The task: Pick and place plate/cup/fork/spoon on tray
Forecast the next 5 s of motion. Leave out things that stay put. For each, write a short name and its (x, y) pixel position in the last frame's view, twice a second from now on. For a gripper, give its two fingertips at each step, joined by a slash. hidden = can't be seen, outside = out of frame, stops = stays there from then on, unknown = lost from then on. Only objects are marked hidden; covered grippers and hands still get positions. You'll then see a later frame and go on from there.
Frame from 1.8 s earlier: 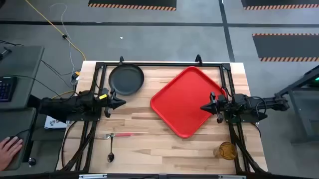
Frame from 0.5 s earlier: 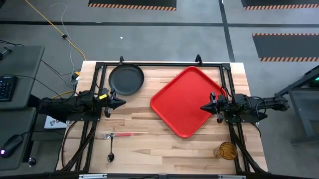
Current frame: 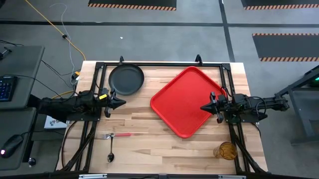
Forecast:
dark round plate: (127, 79) (127, 79) (127, 79) (127, 79) (127, 79) (127, 79) (127, 79) (127, 79) (130, 78) (154, 89) (177, 101)
robot's left gripper: (126, 103)/(126, 103) (126, 103)/(126, 103) (122, 91)/(122, 91) (121, 86)/(121, 87) (123, 121)/(121, 127) (124, 105)/(126, 111) (125, 92)/(128, 97) (128, 91)/(130, 96) (131, 92)/(131, 93) (153, 96)/(153, 97) (174, 120)/(174, 120)

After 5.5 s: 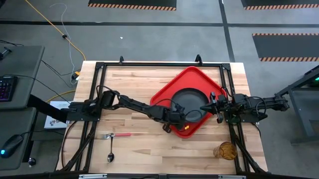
dark round plate: (190, 105) (189, 101) (189, 97) stops
robot's left gripper: (179, 117)/(179, 117) (180, 110)/(180, 111) (182, 113)/(181, 117) (167, 101)/(167, 106) (152, 89)/(152, 92) (141, 84)/(141, 87) (142, 84)/(142, 87) (141, 83)/(141, 86) stops
robot's right gripper: (201, 109)/(201, 109) (201, 109)/(201, 109) (201, 109)/(201, 109) (201, 109)/(201, 109) (201, 107)/(201, 107) (223, 91)/(223, 91) (194, 114)/(194, 114) (224, 146)/(224, 146) (229, 147)/(229, 147) (228, 145)/(234, 141) (230, 148)/(235, 142)

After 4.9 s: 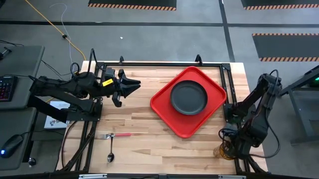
dark round plate: (189, 97) (189, 97) (189, 97) (189, 97) (189, 97) (189, 97) (192, 102) stops
amber translucent cup: (226, 151) (226, 151) (213, 144) (194, 81) (185, 71) (181, 76) (186, 77) (192, 75) stops
robot's left gripper: (141, 82)/(140, 85) (141, 82)/(141, 85) (131, 77)/(131, 80) (116, 73)/(116, 76) (123, 78)/(123, 81) (131, 82)/(131, 85) (131, 82)/(131, 85) (131, 82)/(131, 85) (131, 81)/(131, 85) (131, 82)/(131, 85) (134, 83)/(134, 86)
robot's right gripper: (230, 147)/(235, 142) (228, 150)/(232, 146) (219, 139)/(219, 138) (202, 81)/(202, 81) (188, 70)/(188, 70) (183, 75)/(183, 75) (189, 78)/(189, 78) (196, 72)/(196, 72) (198, 71)/(198, 71) (197, 71)/(199, 71) (196, 66)/(201, 65)

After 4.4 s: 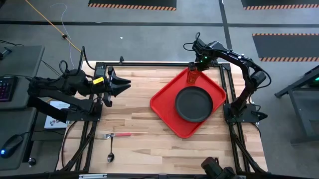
pink-handled fork: (116, 135) (116, 135) (116, 135) (116, 135) (116, 135) (116, 135) (116, 135) (121, 129) (131, 113) (142, 95) (147, 87)
robot's left gripper: (131, 81)/(131, 85) (133, 83)/(133, 86) (137, 85)/(137, 88) (132, 96)/(132, 99) (115, 121)/(118, 126) (114, 131)/(116, 138) (116, 133)/(116, 139) (118, 129)/(118, 131) (132, 113)/(132, 114) (143, 92)/(143, 93) (147, 84)/(147, 84)
robot's right gripper: (198, 71)/(199, 71) (196, 67)/(201, 67) (197, 63)/(202, 63) (191, 81)/(195, 79) (190, 89)/(195, 87) (194, 91)/(199, 88) (195, 90)/(200, 87) (195, 90)/(200, 87) (193, 91)/(198, 87) (182, 100)/(184, 95) (161, 103)/(165, 99)

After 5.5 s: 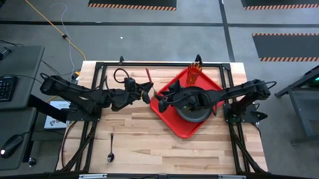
pink-handled fork: (152, 85) (154, 85) (156, 85) (160, 85) (164, 85) (172, 95) (172, 95) (173, 97) (174, 105) (173, 120) (171, 125)
robot's left gripper: (152, 83)/(153, 83) (154, 83)/(155, 84) (156, 85)/(156, 85) (151, 83)/(153, 86) (143, 83)/(146, 88) (142, 86)/(146, 93) (143, 88)/(146, 95) (143, 88)/(146, 95) (146, 92)/(149, 99) (158, 105)/(159, 113) (163, 117)/(163, 124)
robot's right gripper: (155, 95)/(160, 92) (155, 94)/(160, 91) (157, 92)/(157, 92) (163, 89)/(163, 89) (166, 91)/(166, 91) (177, 102)/(177, 102) (177, 102)/(177, 102) (178, 104)/(178, 104) (180, 110)/(180, 110) (185, 128)/(185, 128) (183, 129)/(183, 129)

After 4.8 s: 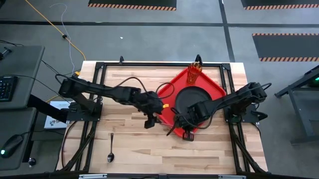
pink-handled fork: (171, 125) (170, 125) (169, 125) (168, 124) (163, 121) (162, 115) (162, 96) (162, 82) (165, 83) (166, 82) (169, 81)
robot's left gripper: (161, 115)/(161, 122) (163, 119)/(162, 126) (161, 120)/(160, 127) (161, 123)/(161, 124) (153, 121)/(153, 122) (149, 114)/(149, 115) (149, 100)/(150, 101) (153, 94)/(153, 94) (158, 96)/(158, 96) (158, 97)/(158, 97) (156, 95)/(156, 97)
robot's right gripper: (184, 128)/(184, 128) (184, 128)/(184, 128) (181, 128)/(181, 128) (180, 127)/(180, 127) (183, 127)/(184, 125) (188, 120)/(191, 114) (195, 121)/(199, 116) (174, 101)/(176, 99) (170, 78)/(172, 77) (171, 74)/(172, 73) (177, 71)/(177, 71)

